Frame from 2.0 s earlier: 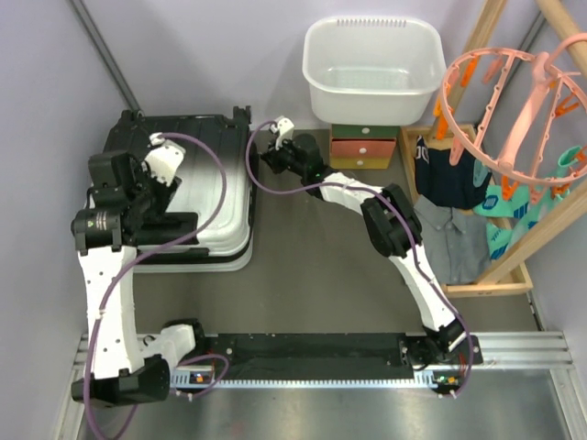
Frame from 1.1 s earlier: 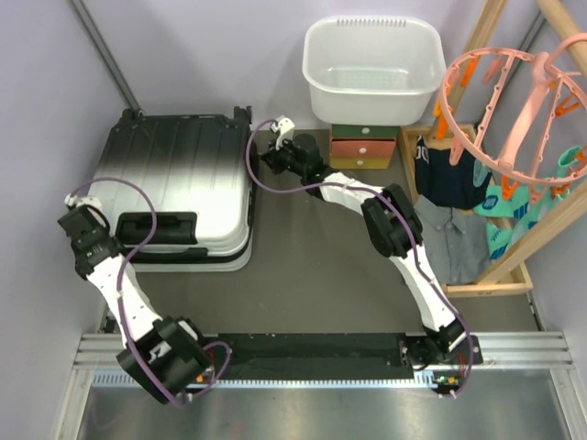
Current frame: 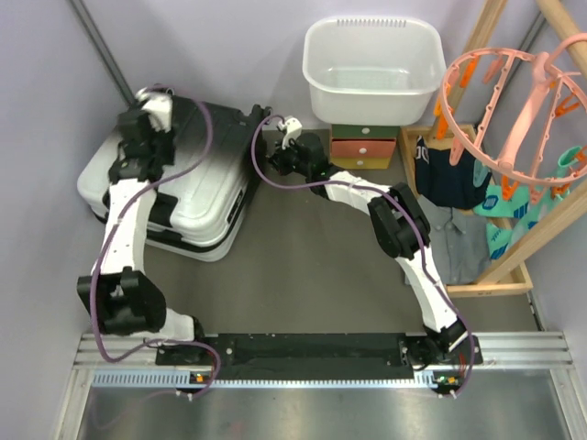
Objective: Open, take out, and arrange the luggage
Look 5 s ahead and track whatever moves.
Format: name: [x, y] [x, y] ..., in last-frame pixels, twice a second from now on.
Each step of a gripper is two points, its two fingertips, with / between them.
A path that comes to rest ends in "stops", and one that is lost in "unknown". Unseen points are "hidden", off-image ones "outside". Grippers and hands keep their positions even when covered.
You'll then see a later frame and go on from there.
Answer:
black and silver suitcase: [174, 174] [174, 174] [174, 174] [174, 178] [174, 184] [177, 198] [180, 203] [181, 203] [181, 203] [180, 203] [177, 211]
robot's left gripper: [142, 148]/[165, 150] [243, 109]/[265, 117] [253, 107]/[275, 114] [257, 111]/[269, 116] [265, 133]/[277, 141] [271, 164]/[282, 175] [267, 178]/[275, 189] [271, 171]/[290, 192] [271, 168]/[291, 185] [279, 177]/[290, 188] [279, 209]/[285, 223]
robot's right gripper: [266, 161]/[267, 161] [267, 161]/[267, 161] [267, 162]/[267, 162] [267, 166]/[267, 166] [270, 188]/[270, 188] [272, 217]/[272, 217] [278, 220]/[278, 220] [280, 215]/[280, 215] [281, 214]/[281, 214] [281, 214]/[281, 214] [278, 239]/[278, 239]

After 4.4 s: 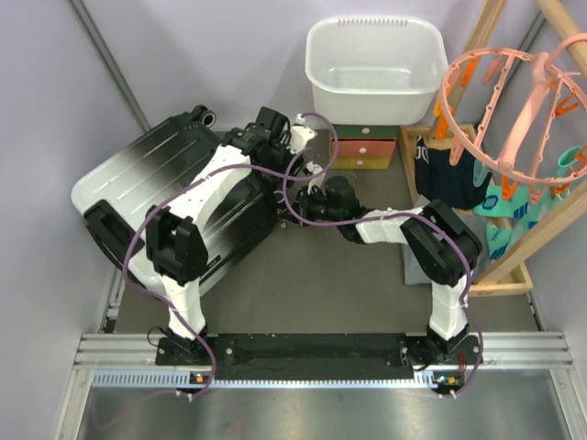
black and silver suitcase: [181, 203] [177, 210] [174, 217] [170, 223] [168, 226] [168, 227] stops
robot's left gripper: [279, 177]/[290, 187] [279, 205]/[286, 218] [276, 225]/[278, 243] [271, 237]/[270, 257] [268, 244]/[265, 265] [268, 245]/[264, 266] [256, 229]/[255, 265] [136, 179]/[142, 182] [55, 265]/[55, 265] [68, 310]/[68, 310] [78, 296]/[78, 296]
robot's right gripper: [281, 214]/[281, 214] [278, 236]/[278, 236] [273, 243]/[273, 243] [255, 220]/[255, 220] [244, 194]/[244, 194] [238, 176]/[238, 176] [242, 177]/[242, 177] stops

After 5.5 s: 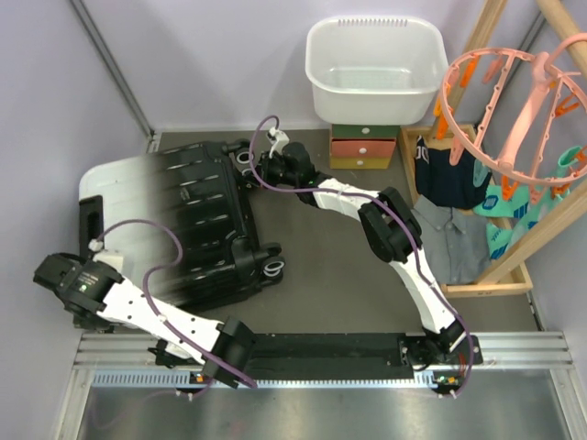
black and silver suitcase: [172, 227] [172, 215] [171, 202] [170, 188] [170, 188] [170, 188] [169, 189] [168, 200] [172, 210] [175, 213] [175, 214]
robot's left gripper: [97, 327]/[97, 327] [112, 303]/[112, 303] [91, 244]/[92, 244] [188, 160]/[206, 168] [256, 128]/[268, 151] [267, 132]/[272, 156] [268, 136]/[268, 152] [276, 161]/[273, 177] [282, 176]/[278, 193] [284, 182]/[280, 199] [289, 187]/[283, 204]
robot's right gripper: [246, 178]/[246, 178] [250, 176]/[250, 176] [260, 171]/[260, 171] [263, 170]/[263, 170] [263, 170]/[263, 170] [264, 170]/[264, 170] [264, 171]/[264, 171] [271, 191]/[271, 191] [277, 203]/[277, 203] [277, 190]/[277, 189] [261, 177]/[261, 177]

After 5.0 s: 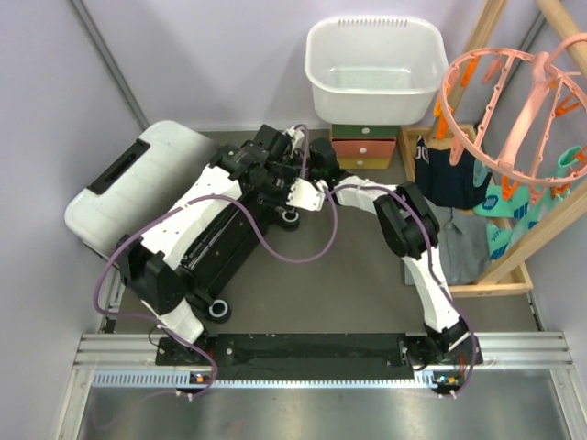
black and silver suitcase: [175, 214] [175, 212] [175, 212] [175, 212] [175, 212] [175, 212] [175, 212] [175, 212] [175, 212] [180, 202] [173, 184]
robot's left gripper: [288, 186]/[282, 203] [282, 225]/[282, 225] [277, 229]/[277, 229] [263, 229]/[263, 229] [217, 172]/[230, 192] [131, 178]/[167, 187] [106, 201]/[148, 206] [107, 211]/[150, 216] [112, 212]/[154, 217] [121, 206]/[162, 214] [160, 207]/[180, 220]
robot's right gripper: [262, 178]/[262, 178] [252, 170]/[253, 170] [243, 151]/[243, 151] [249, 166]/[255, 164] [270, 155]/[295, 146] [271, 185]/[301, 167] [220, 306]/[239, 270] [198, 312]/[223, 282] [197, 307]/[208, 294] [208, 287]/[218, 275] [210, 213]/[221, 203]

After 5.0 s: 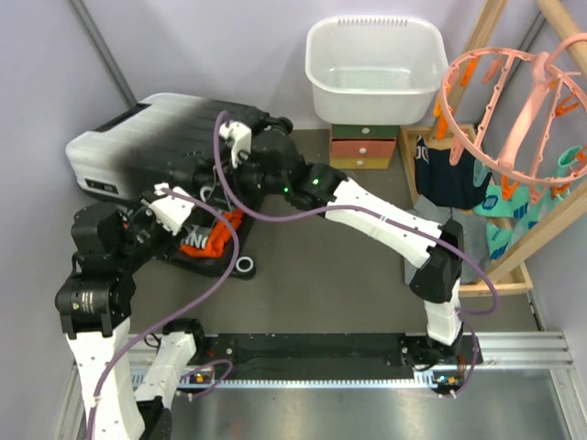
black and silver suitcase: [172, 182] [173, 177] [174, 174] [174, 170] [175, 165] [177, 157] [179, 152] [180, 149] [182, 142] [180, 133] [177, 126]
robot's left gripper: [165, 209]/[185, 225] [142, 174]/[173, 201] [138, 136]/[162, 159] [146, 130]/[152, 135] [140, 105]/[142, 106] [142, 80]/[143, 81] [149, 72]/[151, 72] [159, 63]/[161, 64] [176, 55]/[177, 56] [171, 50]/[172, 51] [174, 43]/[174, 44]
robot's right gripper: [208, 201]/[220, 192] [211, 150]/[223, 142] [213, 140]/[224, 133] [214, 132]/[226, 125] [235, 139]/[253, 126] [243, 211]/[250, 185] [230, 253]/[218, 229] [232, 245]/[231, 244] [236, 236]/[235, 235] [251, 212]/[251, 212] [257, 197]/[256, 196]

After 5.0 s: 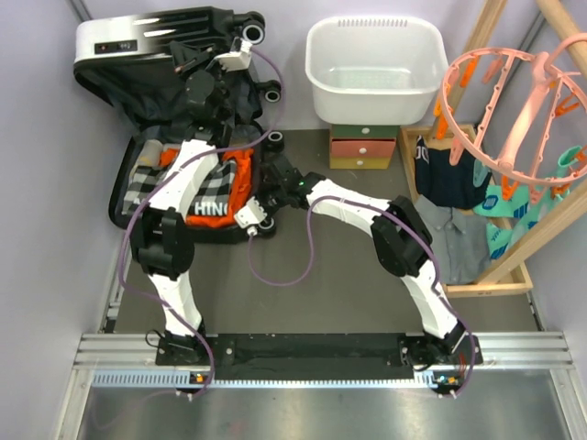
robot's left gripper: [174, 44]/[174, 45] [177, 30]/[178, 31] [181, 32]/[204, 50] [169, 19]/[198, 34] [178, 30]/[211, 46] [177, 40]/[211, 60] [167, 45]/[202, 64] [169, 59]/[204, 79] [206, 112]/[211, 117] [196, 95]/[196, 95] [171, 34]/[171, 34]
robot's right gripper: [256, 198]/[256, 197] [272, 186]/[268, 171] [299, 169]/[300, 149] [276, 198]/[277, 176] [254, 222]/[256, 198] [241, 213]/[250, 186] [239, 107]/[240, 107] [244, 76]/[244, 76] [249, 73]/[249, 73] [250, 80]/[251, 80] [240, 149]/[259, 119]

